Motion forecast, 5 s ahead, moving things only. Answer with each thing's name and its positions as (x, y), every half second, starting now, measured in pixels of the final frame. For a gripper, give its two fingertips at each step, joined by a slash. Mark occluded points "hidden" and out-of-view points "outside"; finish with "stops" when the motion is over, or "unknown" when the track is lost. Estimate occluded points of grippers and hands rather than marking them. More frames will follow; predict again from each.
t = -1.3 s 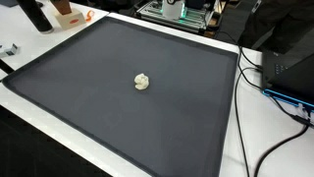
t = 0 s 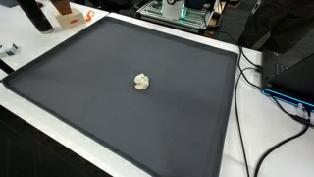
gripper: outside (130, 15)/(152, 17) (133, 49)/(149, 54) (131, 62)/(139, 72) (130, 64)/(132, 76) (122, 67)/(127, 81) (121, 70)/(133, 84) (126, 74)/(147, 83) (136, 83)/(161, 84) (146, 87)/(169, 81) (145, 83)/(164, 74)

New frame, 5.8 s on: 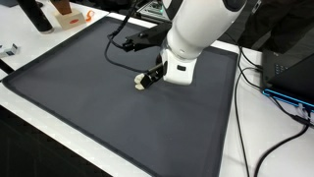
gripper: (146, 86)/(162, 75) (142, 86)/(159, 76) (132, 83)/(155, 78) (121, 73)/(149, 74) (122, 54)/(150, 60) (123, 51)/(151, 57) (128, 65)/(153, 70) (129, 71)/(150, 77) (133, 74)/(152, 80) (139, 78)/(147, 80) (142, 79)/(144, 80)

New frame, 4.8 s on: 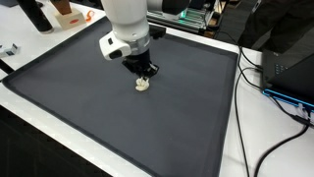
gripper: (142, 79)/(145, 80) (142, 79)/(144, 80) (142, 79)/(147, 81) (137, 76)/(153, 82) (136, 73)/(157, 81) (137, 62)/(155, 75) (133, 59)/(142, 71) (134, 64)/(134, 74) (136, 71)/(134, 80) (136, 74)/(133, 81) (138, 74)/(135, 80)

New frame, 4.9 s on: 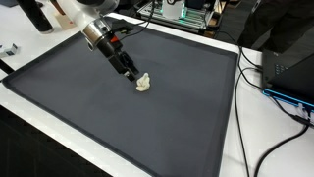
gripper: (138, 74)/(135, 80) (140, 71)/(137, 77) (138, 70)/(138, 78) (137, 68)/(144, 79) (138, 68)/(153, 81) (140, 73)/(161, 86) (137, 79)/(158, 91) (134, 81)/(155, 90) (135, 81)/(156, 88) (138, 82)/(157, 89) (140, 78)/(158, 89)

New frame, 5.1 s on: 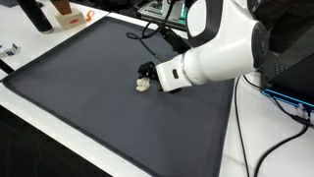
gripper: (140, 77)/(158, 88) (143, 75)/(161, 88) (141, 72)/(161, 86) (135, 65)/(157, 81) (128, 50)/(151, 67) (128, 47)/(152, 64) (139, 55)/(153, 74) (142, 64)/(149, 83) (143, 69)/(145, 87) (145, 70)/(146, 88) (145, 76)/(146, 85)

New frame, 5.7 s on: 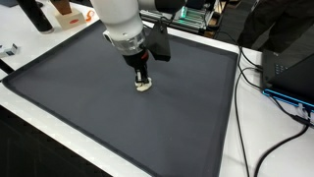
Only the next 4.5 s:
gripper: (146, 80)/(146, 82) (146, 80)/(146, 82) (147, 76)/(147, 85) (146, 70)/(147, 88) (142, 67)/(147, 85) (127, 67)/(139, 79) (123, 67)/(132, 69) (131, 64)/(137, 64) (134, 67)/(137, 67) (136, 66)/(137, 69)

